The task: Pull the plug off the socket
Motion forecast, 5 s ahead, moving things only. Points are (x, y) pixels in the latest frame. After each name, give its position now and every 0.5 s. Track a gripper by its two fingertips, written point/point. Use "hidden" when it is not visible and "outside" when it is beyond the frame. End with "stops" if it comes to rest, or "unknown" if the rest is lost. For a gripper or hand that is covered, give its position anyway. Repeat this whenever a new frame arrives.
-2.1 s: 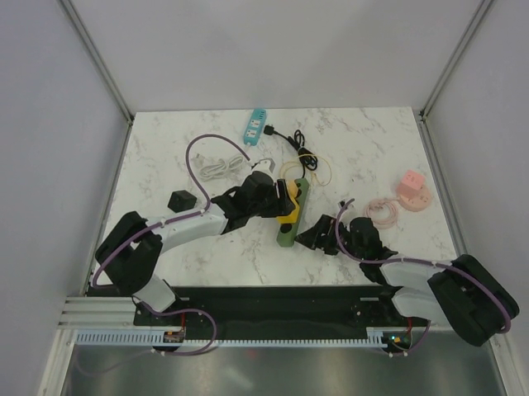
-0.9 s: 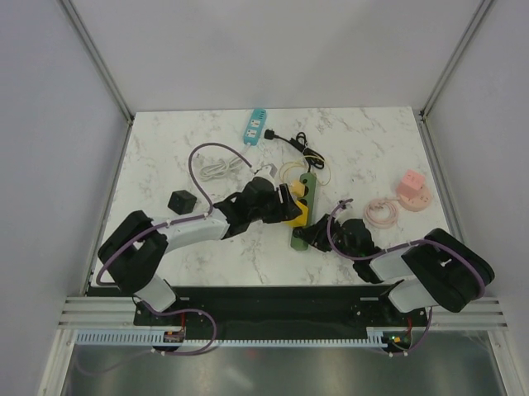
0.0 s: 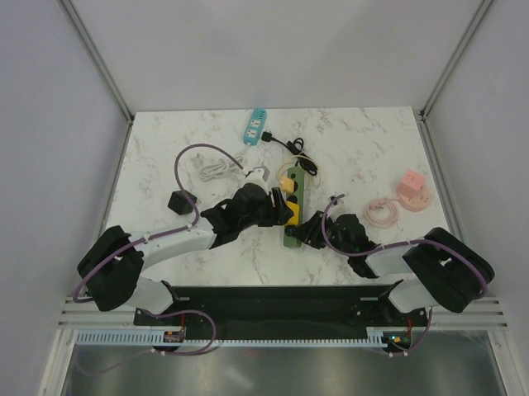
green power strip: (294, 207) (289, 204) (302, 203) (309, 203) (309, 203) (309, 203) (309, 203) (308, 202) (308, 202) stops
yellow cube adapter: (288, 214) (282, 211) (278, 207) (243, 206) (210, 215) stops
small yellow charger with cable: (287, 185) (280, 183) (295, 181) (303, 180) (303, 180) (303, 180) (303, 180) (303, 180) (301, 180) stops
robot's left gripper: (276, 213)/(292, 213) (270, 210)/(283, 208) (267, 202)/(282, 202) (229, 202)/(245, 197) (198, 224)/(210, 210) (198, 223)/(206, 207) (199, 221)/(209, 202) (194, 213)/(210, 192) (227, 193)/(247, 179) (285, 182)/(303, 183) (286, 181)/(303, 183)
robot's right gripper: (290, 231)/(295, 233) (286, 227)/(291, 229) (302, 221)/(308, 224) (302, 221)/(308, 224) (303, 221)/(308, 224) (303, 221)/(308, 224) (302, 221)/(308, 224) (302, 221)/(307, 224) stops

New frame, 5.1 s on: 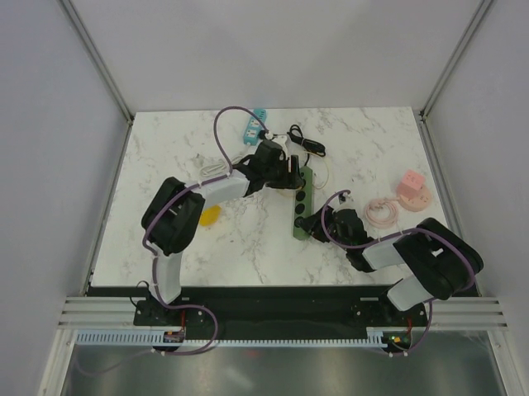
green power strip: (303, 203) (305, 202) (298, 204) (293, 205) (291, 208) (287, 210) (282, 210) (282, 213) (288, 213) (291, 217) (292, 220)
small yellow charger with cable: (298, 180) (300, 178) (296, 177) (293, 178) (291, 182) (284, 183) (279, 182) (275, 182) (276, 174) stops
robot's left gripper: (286, 183)/(303, 184) (297, 183)/(304, 184) (295, 183)/(301, 185) (291, 185)/(297, 187) (292, 188)/(298, 190) (285, 190)/(292, 193) (276, 187)/(283, 187) (273, 186)/(279, 187) (274, 175)/(281, 176) stops
robot's right gripper: (298, 223)/(303, 226) (298, 222)/(304, 225) (311, 180)/(321, 187) (306, 180)/(313, 185) (301, 181)/(307, 185) (296, 184)/(299, 187) (289, 179)/(295, 182) (289, 183)/(294, 187) (293, 183)/(298, 186) (293, 185)/(297, 188) (295, 187)/(305, 192)

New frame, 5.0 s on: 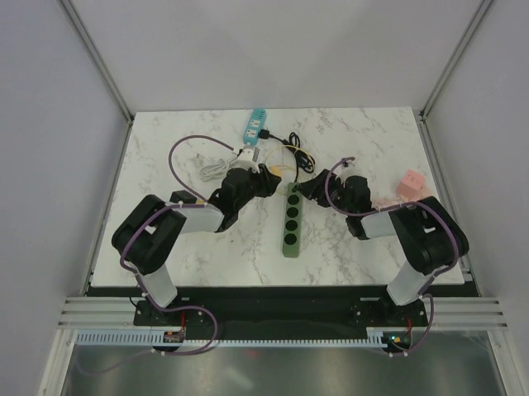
small yellow charger with cable: (275, 172) (277, 172) (279, 173) (292, 156) (313, 133) (324, 122) (334, 124) (342, 139) (353, 151) (345, 157) (343, 164)
robot's left gripper: (273, 176)/(280, 177) (275, 176)/(281, 177) (277, 177)/(284, 178) (287, 165)/(294, 166) (312, 134)/(318, 137) (320, 127)/(327, 131) (335, 122)/(341, 126) (341, 146)/(348, 149) (351, 155)/(357, 157) (342, 160)/(351, 161) (336, 164)/(352, 166)
robot's right gripper: (296, 186)/(307, 191) (303, 178)/(316, 181) (320, 162)/(320, 162) (351, 86)/(351, 86) (388, 19)/(388, 19) outside outside (413, 57)/(413, 57) (423, 116)/(423, 116) (394, 136)/(395, 137) (384, 140)/(390, 144)

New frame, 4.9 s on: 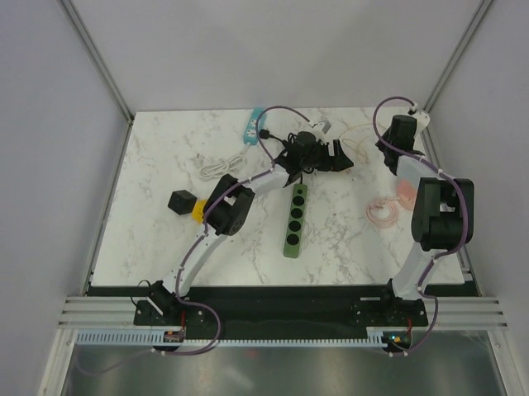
pink cube adapter: (412, 184) (412, 184) hidden hidden (413, 184) (413, 185) (397, 199) (363, 207) stops
round pink socket with cord: (414, 197) (414, 197) hidden hidden (414, 197) (415, 198) (399, 211) (365, 221) stops
robot's left gripper: (337, 164)/(353, 165) (330, 152)/(346, 160) (309, 174)/(325, 182) (303, 173)/(319, 182) (306, 172)/(321, 183) (300, 168)/(315, 177) (290, 165)/(305, 172) (290, 167)/(303, 172) (305, 170)/(317, 178) (349, 189)/(364, 206) (354, 197)/(372, 217)
robot's right gripper: (384, 140)/(390, 144) (370, 146)/(391, 159) (382, 156)/(406, 168) (382, 193)/(407, 206) (359, 211)/(382, 220) (365, 214)/(368, 215) (338, 223)/(340, 223) (302, 234)/(324, 234) (356, 196)/(385, 206) (394, 212)/(407, 222) (395, 216)/(408, 227)

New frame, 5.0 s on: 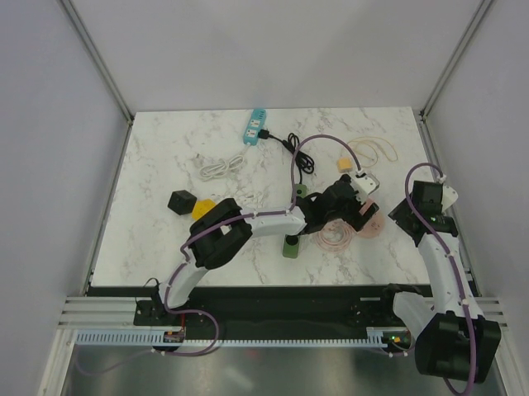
pink cube adapter: (365, 210) (366, 212) (349, 200) (345, 199) (345, 202) (340, 204) (341, 202) (317, 181) (291, 163) hidden hidden
round pink socket with cord: (368, 223) (369, 225) (354, 215) (350, 217) (350, 220) (348, 221) (350, 222) (360, 216) (369, 212) stops
robot's left gripper: (353, 197)/(371, 217) (361, 205)/(371, 217) (344, 195)/(354, 207) (339, 196)/(349, 205) (341, 198)/(350, 207) (336, 201)/(344, 210) (335, 199)/(345, 210) (315, 180)/(327, 191) (259, 166)/(278, 167) (231, 188)/(248, 182) (223, 190)/(239, 182)
robot's right gripper: (395, 215)/(408, 227) (381, 215)/(397, 228) (369, 213)/(388, 228) (354, 211)/(370, 227) (357, 213)/(362, 219) (357, 215)/(361, 221) (358, 217)/(362, 223) (368, 206)/(373, 212) (378, 206)/(398, 223) (384, 202)/(407, 219) (383, 203)/(405, 219)

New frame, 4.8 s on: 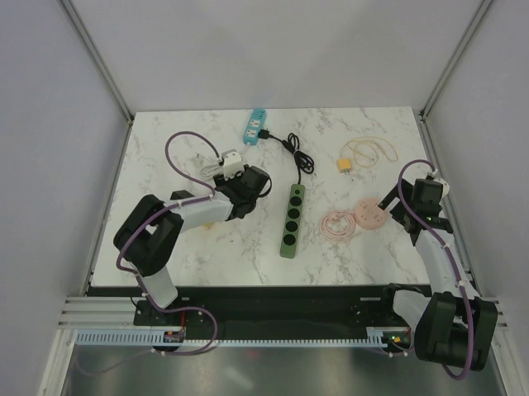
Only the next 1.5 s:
robot's left gripper: (226, 190)/(243, 184) (222, 190)/(240, 181) (220, 192)/(244, 181) (247, 190)/(274, 187)
robot's right gripper: (384, 203)/(406, 219) (380, 207)/(402, 223) (373, 208)/(396, 222) (333, 208)/(358, 213)

